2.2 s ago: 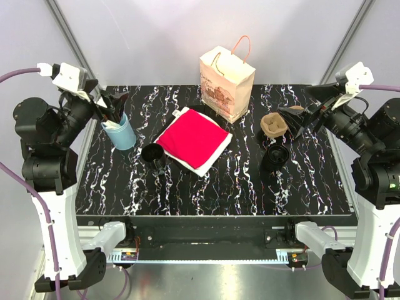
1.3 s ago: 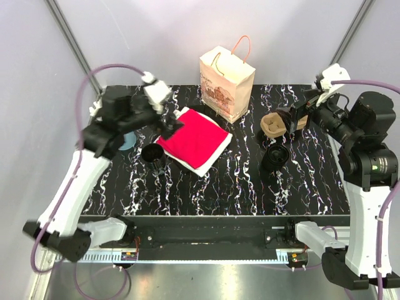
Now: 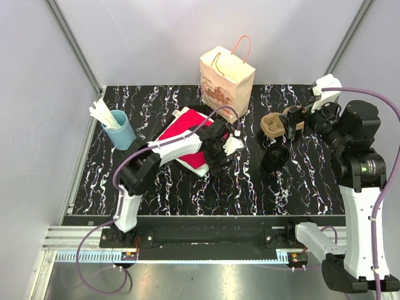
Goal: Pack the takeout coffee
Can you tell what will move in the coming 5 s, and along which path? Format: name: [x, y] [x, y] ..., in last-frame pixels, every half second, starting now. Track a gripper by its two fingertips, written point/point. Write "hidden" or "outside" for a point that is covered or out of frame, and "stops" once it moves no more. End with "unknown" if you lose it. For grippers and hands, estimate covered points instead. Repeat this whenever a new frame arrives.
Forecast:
red and white napkin stack: [193, 140] [175, 125] [155, 112] [143, 105] [135, 104] [133, 104] [132, 103] [131, 102] [124, 102] stops
robot's left gripper: [212, 157]/[219, 174] [193, 138]/[205, 151] [176, 121]/[190, 132] [162, 111]/[177, 120] [141, 112]/[158, 118] [151, 102]/[168, 109] [165, 105]/[180, 114] [154, 110]/[169, 118] [141, 111]/[157, 117] [153, 96]/[170, 104] [157, 85]/[176, 98]
robot's right gripper: [282, 114]/[307, 102] [280, 115]/[305, 102] [279, 114]/[303, 102] [278, 114]/[303, 102] [276, 115]/[300, 103] [274, 114]/[298, 102] [274, 114]/[298, 102] [273, 115]/[296, 103] [273, 114]/[296, 103] [271, 114]/[294, 103] [272, 110]/[295, 101]

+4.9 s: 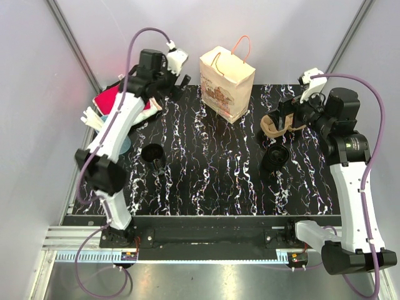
paper bag with orange handles: [226, 84] [226, 84] [226, 84] [226, 84] [226, 84] [220, 91] [224, 88] [224, 89] [222, 90] [220, 91] [215, 94]
robot's left gripper: [163, 80]/[182, 93] [135, 110]/[157, 122] [123, 112]/[146, 121] [123, 116]/[147, 124] [125, 117]/[148, 125] [126, 117]/[149, 125] [129, 117]/[151, 126] stops
robot's right gripper: [270, 112]/[292, 102] [271, 104]/[294, 96] [242, 85]/[262, 73] [246, 67]/[266, 62] [241, 73]/[257, 71] [234, 88]/[246, 89] [242, 78]/[255, 78] [247, 75]/[260, 77] [260, 70]/[272, 76] [244, 89]/[254, 95] [235, 109]/[246, 115]

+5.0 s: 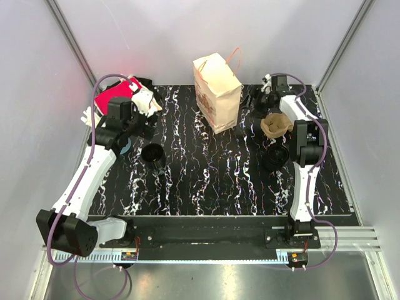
paper bag with orange handles: [217, 93] [201, 98] [201, 98] [201, 98] [201, 98] [200, 98] [200, 98] [200, 98] [200, 98] [198, 100] [197, 105]
robot's left gripper: [131, 119]/[153, 127] [131, 119]/[153, 128] [133, 119]/[154, 128] [147, 118]/[167, 131] [159, 108]/[176, 125] [161, 105]/[177, 123] [177, 90]/[191, 110] [193, 96]/[200, 116] [198, 91]/[202, 107] [204, 106]/[204, 107] [209, 113]/[209, 113]
robot's right gripper: [238, 109]/[248, 115] [213, 114]/[224, 116] [219, 105]/[232, 104] [236, 86]/[249, 89] [225, 88]/[235, 94] [219, 86]/[226, 93] [225, 92]/[232, 99] [255, 80]/[266, 82] [261, 93]/[274, 93] [262, 95]/[275, 95] [266, 95]/[280, 96]

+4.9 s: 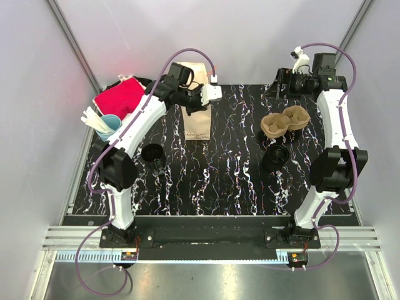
paper bag with orange handles: [196, 101] [198, 113] [198, 122] [193, 118] stops
robot's left gripper: [207, 109]/[207, 109] [215, 130]/[215, 130] [202, 134]/[202, 134] [194, 114]/[194, 132] [188, 102]/[195, 127] [140, 93]/[161, 110] [124, 113]/[147, 124] [124, 116]/[146, 125] stops
robot's right gripper: [265, 96]/[278, 96] [270, 96]/[284, 97] [272, 99]/[287, 99] [280, 102]/[298, 102] [287, 113]/[305, 109] [282, 118]/[297, 113] [281, 120]/[294, 115] [281, 122]/[292, 117] [281, 122]/[289, 119] [281, 122]/[288, 119] [281, 116]/[289, 113]

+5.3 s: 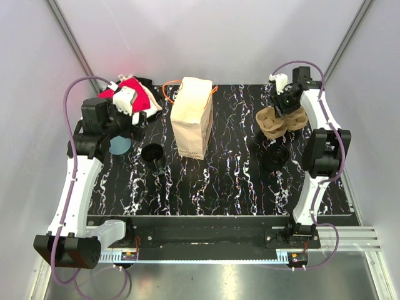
brown pulp cup carrier: [282, 117] [279, 121] [279, 121] [279, 121] [279, 121] [277, 121] [277, 121] [277, 121] [277, 121] [277, 119] [269, 103]
robot's right gripper: [276, 117]/[284, 113] [274, 123]/[281, 118] [272, 125]/[282, 119] [273, 124]/[283, 118] [273, 119]/[283, 114] [269, 121]/[279, 117] [271, 121]/[281, 116] [270, 122]/[280, 116] [270, 123]/[279, 118] [271, 122]/[278, 119] [269, 106]/[276, 102]

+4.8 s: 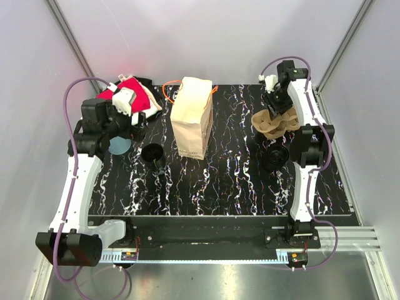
paper bag with orange handles: [193, 118] [193, 118] [193, 118] [196, 118] [203, 120] [205, 123] [202, 122] [200, 123] stops
brown pulp cup carrier: [277, 118] [260, 89] [255, 75] [249, 64] [244, 65] [239, 79] [234, 86] [229, 86] [227, 89] [228, 93] [228, 94]
robot's left gripper: [127, 120]/[148, 128] [128, 105]/[149, 115] [153, 87]/[171, 99] [178, 95]/[182, 99] [197, 97]/[197, 97] [200, 94]/[200, 94] [198, 98]/[198, 98] [195, 96]/[195, 96] [197, 98]/[197, 98] [198, 101]/[198, 101] [193, 100]/[193, 100]
robot's right gripper: [272, 119]/[279, 115] [257, 88]/[264, 82] [241, 75]/[249, 67] [247, 61]/[256, 54] [240, 65]/[248, 57] [235, 83]/[242, 76] [229, 91]/[236, 84] [221, 90]/[229, 83] [222, 93]/[229, 86] [223, 95]/[231, 88] [222, 98]/[230, 92]

